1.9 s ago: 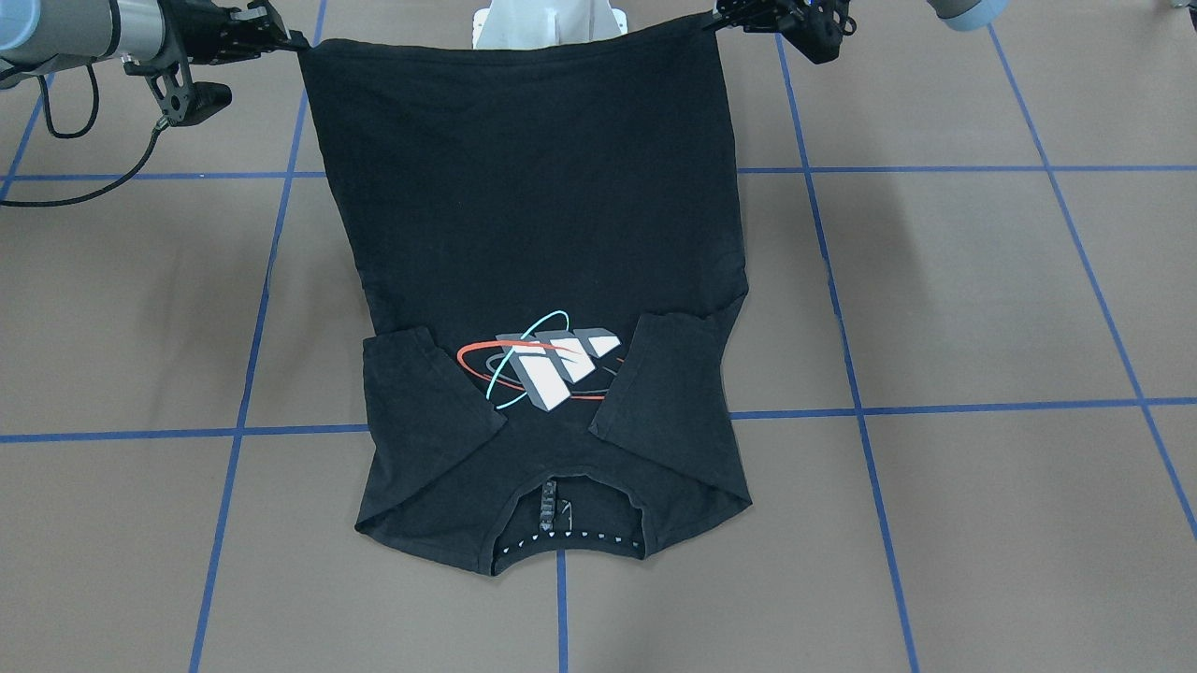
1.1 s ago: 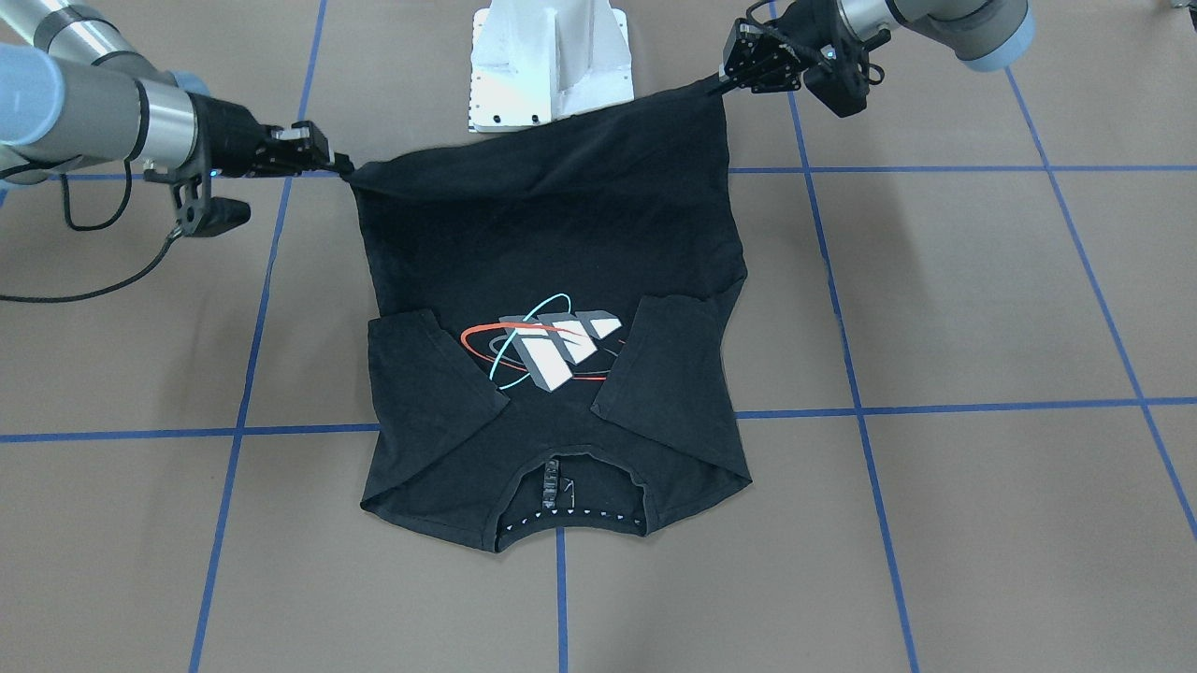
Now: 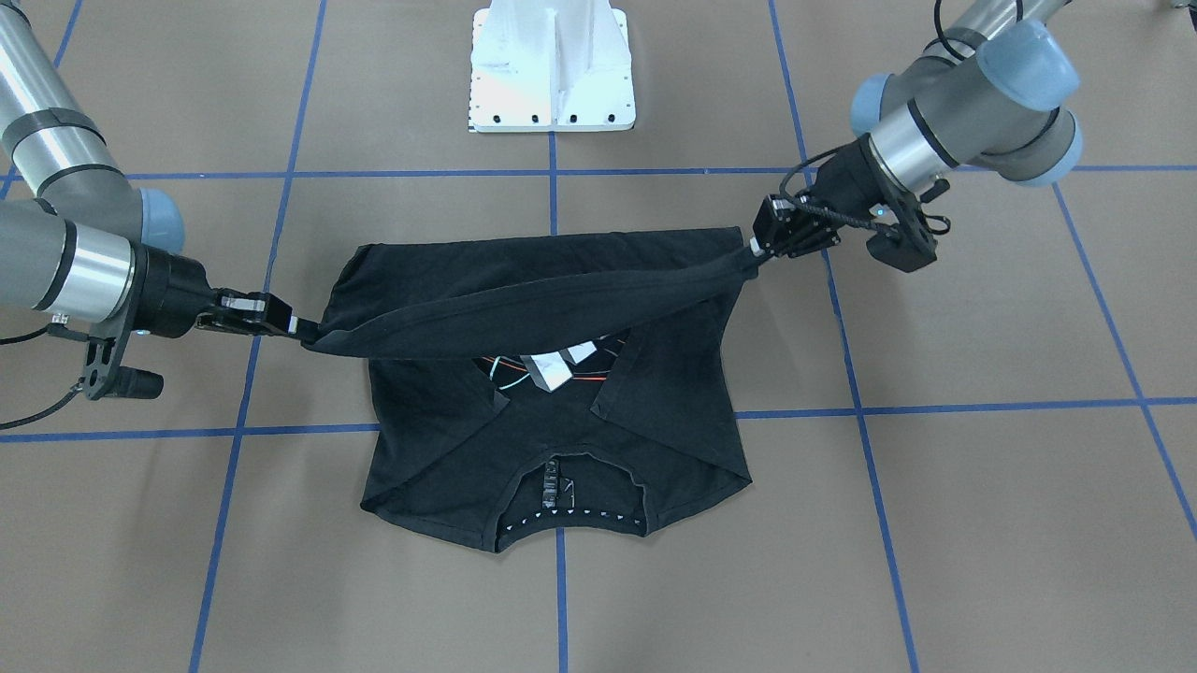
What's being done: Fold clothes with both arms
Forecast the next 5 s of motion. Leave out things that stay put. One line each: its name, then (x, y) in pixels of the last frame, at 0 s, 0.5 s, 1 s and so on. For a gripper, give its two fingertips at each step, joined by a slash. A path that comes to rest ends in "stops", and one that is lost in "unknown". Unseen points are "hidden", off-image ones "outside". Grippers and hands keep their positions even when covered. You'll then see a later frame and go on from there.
black t-shirt: (554, 383) (554, 387) (554, 390) (555, 394) (555, 398) (556, 401) (556, 402) (556, 402) (556, 402) (557, 406) (559, 411)
robot's left gripper: (748, 288)/(747, 287) (772, 344)/(770, 344) (785, 382)/(784, 382) (791, 402)/(789, 402) (798, 413)/(796, 413) (791, 433)/(790, 433) (802, 445)/(800, 445) (797, 446)/(796, 446) (783, 438)/(781, 438) (796, 440)/(780, 442) (833, 435)/(785, 440)
robot's right gripper: (313, 348)/(312, 348) (308, 398)/(307, 398) (300, 429)/(299, 429) (313, 450)/(312, 450) (312, 467)/(312, 467) (295, 478)/(294, 478) (290, 479)/(290, 479) (292, 479)/(292, 479) (310, 475)/(309, 474) (326, 476)/(302, 467) (350, 446)/(300, 429)

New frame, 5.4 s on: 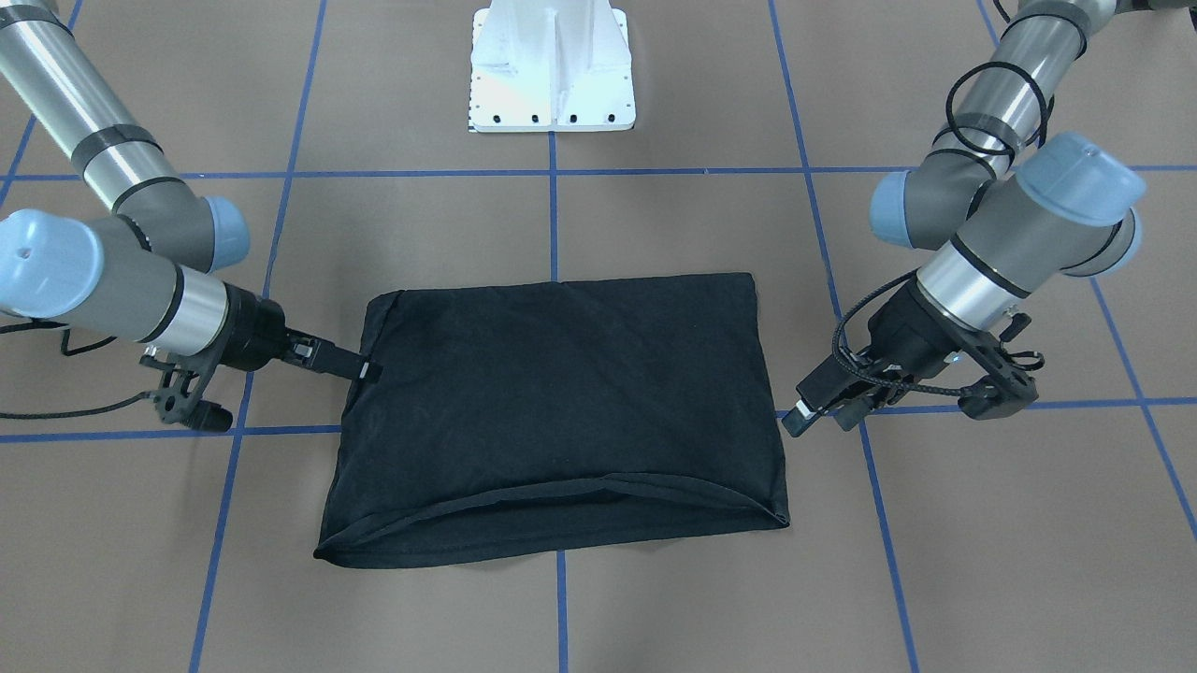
black t-shirt: (561, 415) (561, 415) (558, 411) (550, 398) (542, 385) (539, 358) (545, 296) (552, 273) stops
robot's left gripper: (838, 425)/(790, 428) (827, 388)/(776, 388) (822, 379)/(769, 377) (825, 380)/(773, 379) (830, 382)/(778, 382) (832, 382)/(781, 382) (833, 381)/(782, 382) (843, 382)/(794, 384) (829, 371)/(778, 372) (770, 336)/(719, 335) (778, 329)/(729, 333)
robot's right gripper: (379, 374)/(333, 359) (400, 324)/(354, 310) (400, 317)/(356, 301) (393, 305)/(376, 300) (382, 271)/(381, 270) (406, 169)/(405, 169) (513, 60)/(513, 60) (534, 46)/(521, 48) (514, 79)/(463, 83) (433, 193)/(384, 191) (393, 253)/(345, 251)

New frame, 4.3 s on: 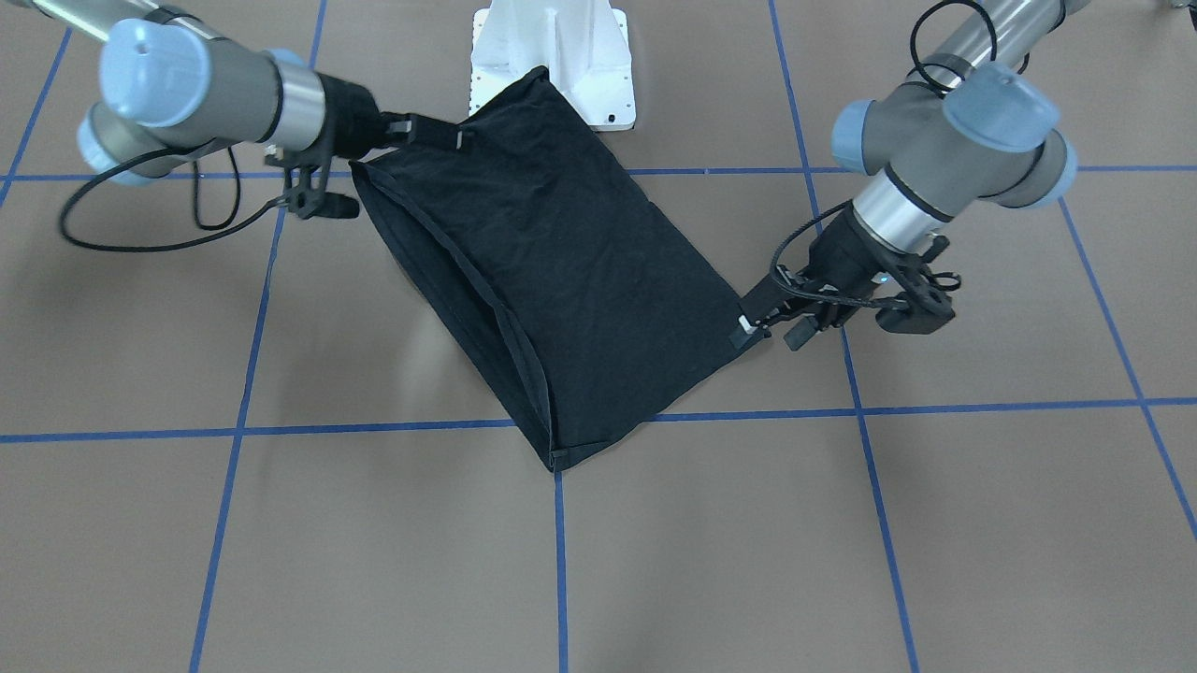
black t-shirt: (554, 269) (554, 269) (554, 269) (553, 269) (552, 269) (550, 269) (545, 310) (540, 350) (547, 374) (559, 394) (567, 408)
robot's left gripper: (787, 346)/(736, 344) (769, 330)/(719, 332) (784, 331)/(736, 336) (771, 329)/(727, 334) (742, 329)/(733, 330) (711, 321)/(710, 321) (687, 409)/(686, 409) (662, 480)/(661, 481) (668, 546)/(667, 546) (690, 561)/(679, 564) (707, 531)/(650, 543)
robot's right gripper: (467, 150)/(416, 149) (400, 238)/(353, 237) (390, 260)/(343, 258) (387, 264)/(340, 262) (382, 265)/(335, 262) (377, 267)/(330, 264) (368, 274)/(322, 270) (362, 278)/(316, 273) (358, 279)/(313, 274) (357, 286)/(312, 280) (371, 279)/(324, 278)

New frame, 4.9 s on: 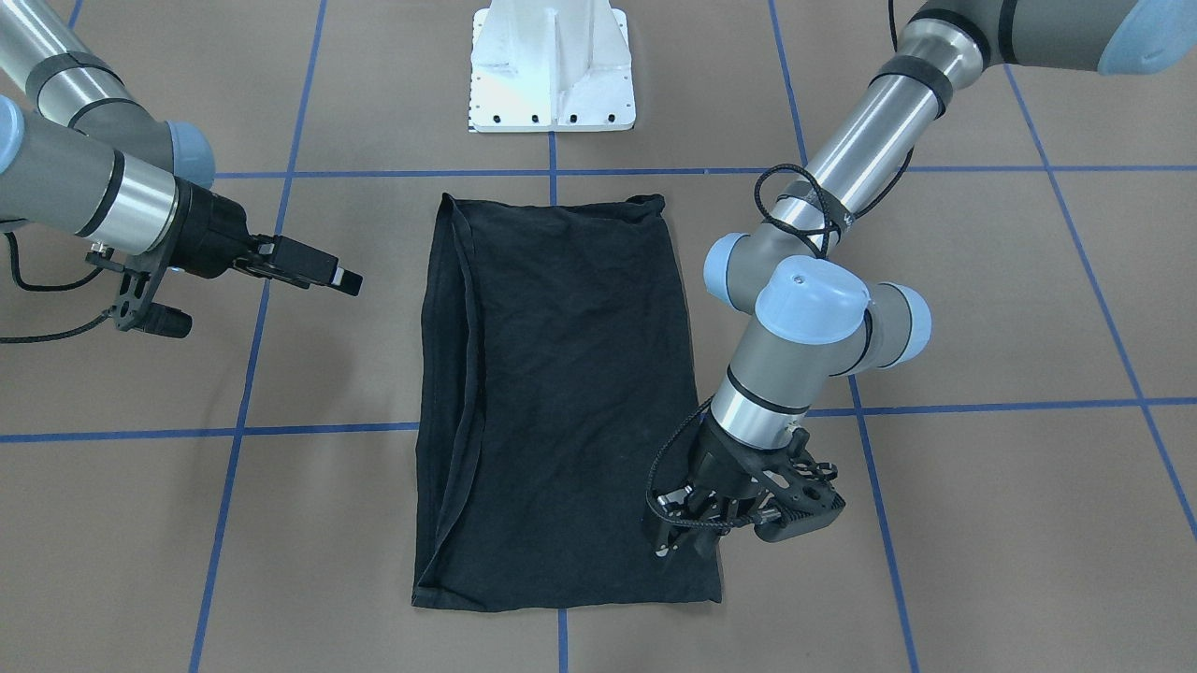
robot's left gripper: (700, 547)/(652, 559) (749, 473)/(690, 479) (798, 418)/(743, 417) (806, 394)/(752, 387) (801, 379)/(747, 368) stops
robot's right gripper: (363, 284)/(316, 281) (392, 285)/(344, 286) (410, 332)/(345, 334) (463, 393)/(388, 393) (467, 457)/(389, 455) (473, 497)/(396, 497) (471, 514)/(396, 518) (489, 514)/(414, 519) (463, 522)/(408, 529) (451, 518)/(407, 524) (456, 500)/(410, 506)

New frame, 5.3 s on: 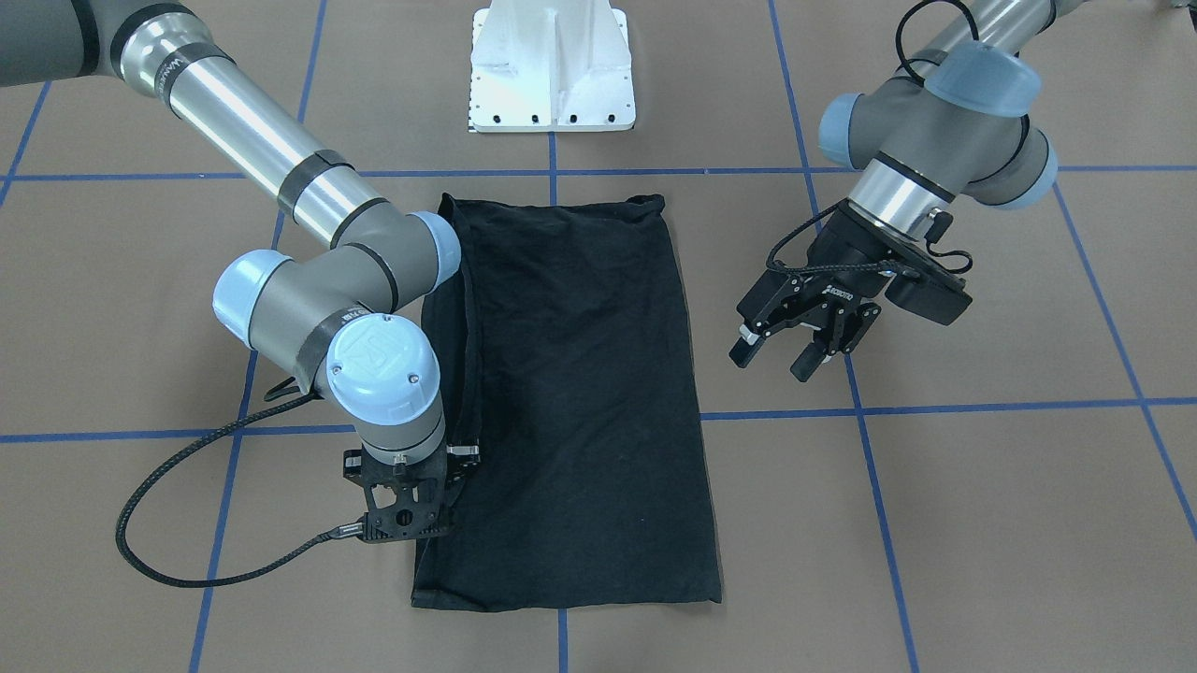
robot's right gripper: (448, 483)/(402, 488) (445, 480)/(399, 486) (461, 480)/(415, 486) (468, 485)/(423, 493) (466, 486)/(416, 495) (468, 493)/(409, 503) (468, 497)/(402, 509) (461, 503)/(396, 514) (454, 487)/(388, 498) (439, 472)/(373, 483) (420, 474)/(353, 486)

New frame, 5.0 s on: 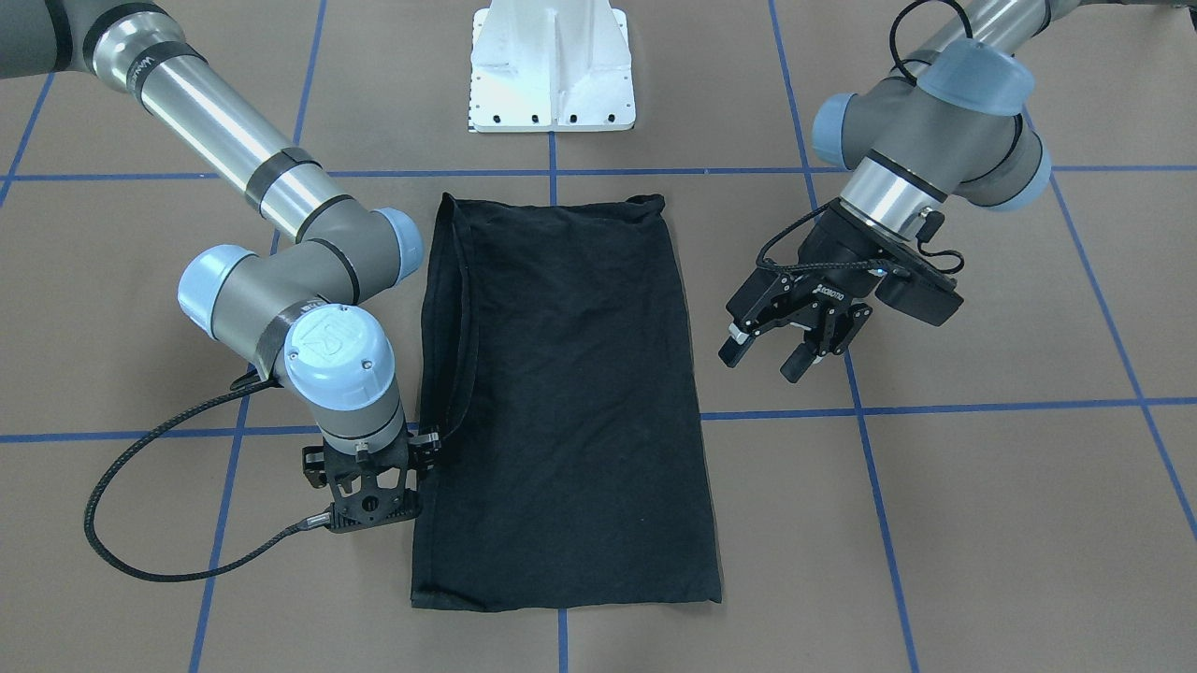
robot's right gripper: (420, 474)/(354, 486) (399, 469)/(330, 482) (435, 455)/(360, 469) (464, 456)/(392, 469) (463, 451)/(393, 463) (462, 441)/(393, 453) (442, 435)/(372, 444) (405, 431)/(334, 443) (414, 413)/(340, 425) (456, 406)/(386, 420) (467, 400)/(400, 414)

